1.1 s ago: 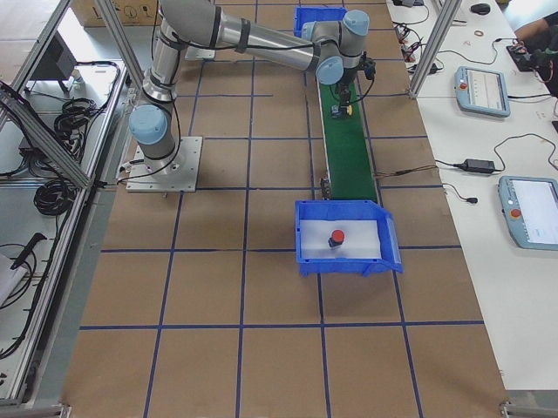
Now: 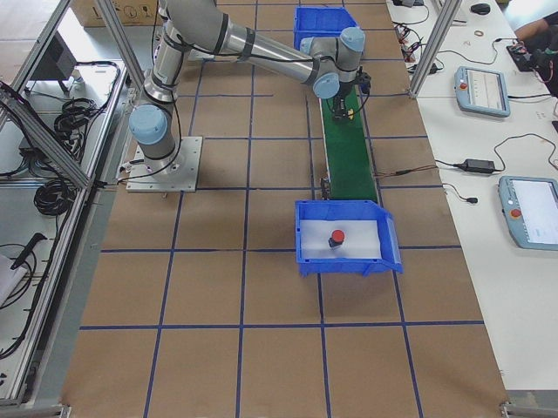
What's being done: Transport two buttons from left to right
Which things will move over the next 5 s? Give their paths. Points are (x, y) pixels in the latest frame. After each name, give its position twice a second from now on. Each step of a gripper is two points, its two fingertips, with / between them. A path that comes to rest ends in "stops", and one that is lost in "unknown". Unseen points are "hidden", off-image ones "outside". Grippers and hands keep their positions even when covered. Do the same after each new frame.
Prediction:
yellow push button with black body: (344, 114) (345, 136) (347, 159) (353, 188) (358, 210) (364, 216) (368, 221) (368, 225) (366, 228) (365, 231) (364, 235)
robot's right gripper: (335, 111)/(336, 118) (340, 110)/(341, 119) (335, 153)/(336, 164) (340, 198)/(343, 210) (347, 205)/(349, 217) (354, 211)/(356, 223) (358, 217)/(361, 228) (358, 221)/(361, 232) (355, 223)/(359, 235) (354, 226)/(358, 238) (353, 230)/(356, 241)

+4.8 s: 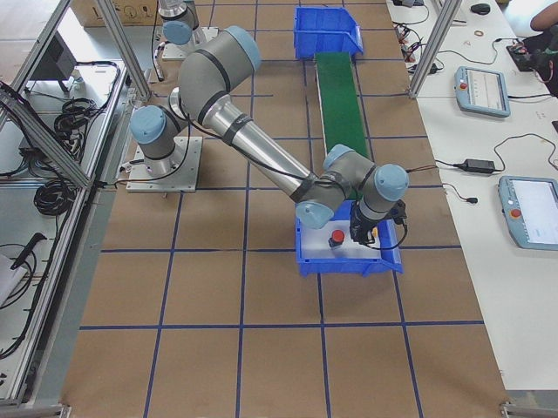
robot's right gripper: (354, 229)/(357, 240) (351, 232)/(354, 243) (355, 232)/(360, 249) (357, 226)/(365, 250) (355, 203)/(364, 229) (344, 134)/(354, 157) (328, 82)/(339, 101) (321, 54)/(332, 72) (317, 49)/(326, 67) (313, 44)/(321, 61) (311, 45)/(319, 62)

